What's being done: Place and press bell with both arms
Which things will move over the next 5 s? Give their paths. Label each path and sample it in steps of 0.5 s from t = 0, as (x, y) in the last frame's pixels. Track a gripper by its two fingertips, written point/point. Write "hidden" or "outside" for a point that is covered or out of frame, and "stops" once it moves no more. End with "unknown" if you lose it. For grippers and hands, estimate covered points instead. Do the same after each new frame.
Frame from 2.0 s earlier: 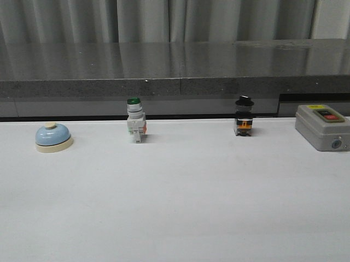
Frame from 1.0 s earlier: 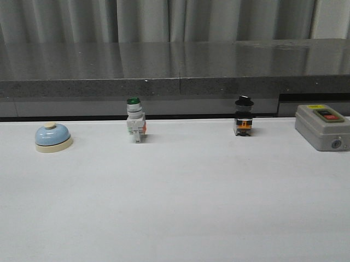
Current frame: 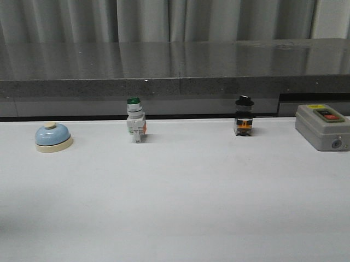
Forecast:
blue bell with cream base: (53, 138) (53, 138) (53, 138) (53, 138) (53, 138) (49, 126) (39, 97) (80, 70) (141, 115) (176, 163) (178, 170)
robot's left gripper: outside outside outside/(26, 62) (28, 102)/(65, 100) (38, 136)/(73, 135) (41, 145)/(69, 144) (32, 128)/(58, 128) (68, 66)/(95, 66) (160, 124)/(187, 130) (171, 166)/(198, 175) (172, 173)/(201, 183)

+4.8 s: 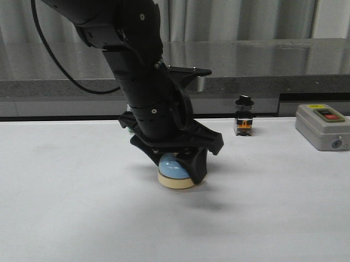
robot's left gripper: (173, 172)/(200, 182) (168, 171)/(207, 185) (172, 118)/(216, 126) (89, 23)/(132, 16) outside outside stops

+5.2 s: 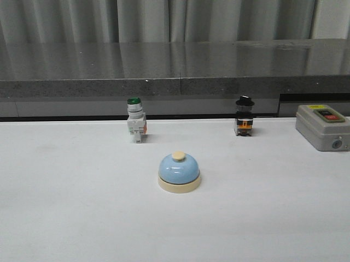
robot's right gripper: outside outside outside outside outside outside (304, 70)/(304, 70) (218, 96)/(218, 96) (200, 121)/(200, 121) (199, 137)/(199, 137) (208, 71)/(208, 71)

